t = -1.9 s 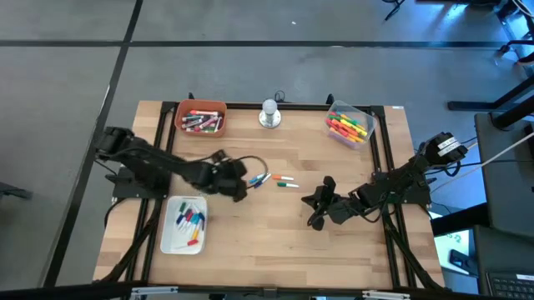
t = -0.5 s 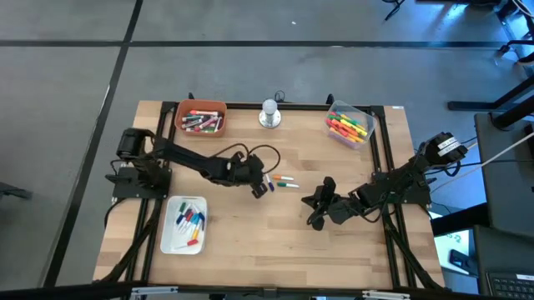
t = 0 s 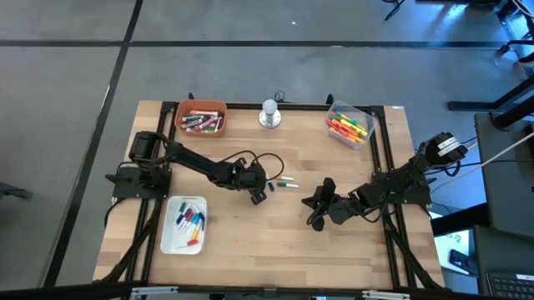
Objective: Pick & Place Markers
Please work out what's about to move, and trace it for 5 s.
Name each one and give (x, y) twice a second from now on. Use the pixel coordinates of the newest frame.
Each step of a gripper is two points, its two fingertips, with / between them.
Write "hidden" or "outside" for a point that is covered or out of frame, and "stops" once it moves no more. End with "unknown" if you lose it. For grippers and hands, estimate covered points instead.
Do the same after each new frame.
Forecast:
white marker with dark blue cap: (269, 182) (269, 182) (270, 182) (270, 182) (270, 182) (270, 182) (270, 182) (268, 181) (262, 181) (247, 184) hidden
robot's left gripper: (256, 179)/(259, 184) (234, 180)/(235, 182) (194, 191)/(195, 193) (181, 212)/(184, 216) (204, 191)/(209, 196) (256, 170)/(261, 174) (271, 181)/(275, 186) (265, 180)/(270, 185) (259, 184)/(260, 185) (239, 193)/(240, 195) (188, 217)/(189, 219)

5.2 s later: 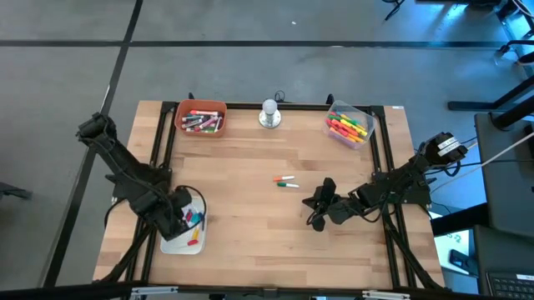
white marker with orange cap: (284, 178) (284, 178) (284, 178) (283, 180) (281, 188) (279, 195) (278, 202) stops
white marker with green cap: (288, 185) (288, 185) (288, 185) (288, 185) (288, 186) (288, 186) (289, 187) (289, 187) (290, 187) hidden (187, 223)
robot's left gripper: (179, 210)/(181, 214) (197, 192)/(200, 199) (261, 177)/(262, 183) (281, 174)/(281, 179) (278, 176)/(278, 181) (281, 172)/(281, 175) (286, 176)/(285, 182) (287, 184)/(286, 190) (285, 183)/(285, 185) (244, 180)/(245, 182) (188, 212)/(190, 215)

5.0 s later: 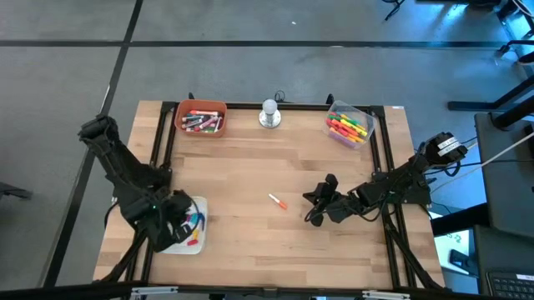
white marker with orange cap: (278, 202) (278, 202) (278, 202) (278, 202) (279, 202) (281, 204) (279, 199) (279, 200) (255, 206) (215, 214) (184, 219)
robot's left gripper: (188, 212)/(190, 215) (179, 206)/(183, 211) (203, 185)/(208, 192) (244, 185)/(247, 193) (278, 196)/(277, 203) (278, 198)/(277, 202) (284, 194)/(282, 201) (280, 197)/(279, 203) (270, 190)/(270, 192) (205, 200)/(205, 201) (179, 217)/(180, 219)
robot's right gripper: (303, 195)/(304, 195) (302, 196)/(302, 196) (302, 196)/(302, 195) (301, 196)/(302, 195) (301, 204)/(302, 203) stops

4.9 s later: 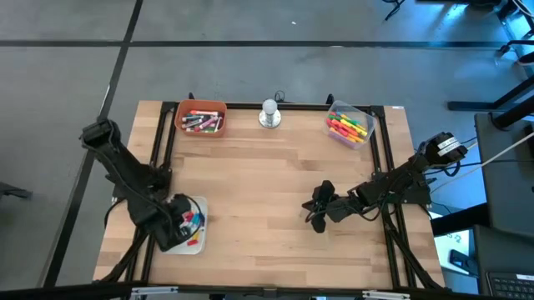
robot's left gripper: (181, 216)/(182, 218) (186, 208)/(190, 215) (212, 189)/(216, 197) (230, 169)/(234, 175) (219, 145)/(222, 150) (216, 140)/(217, 143) (213, 140)/(215, 143) (215, 145)/(216, 148) (215, 146)/(216, 149) (214, 146)/(215, 149) (211, 158)/(211, 161)
robot's right gripper: (302, 206)/(303, 206) (302, 204)/(302, 204) (296, 205)/(296, 205) (293, 203)/(293, 202) (310, 168)/(310, 167) (321, 164)/(321, 164) (329, 165)/(329, 165) (332, 169)/(332, 168) stops

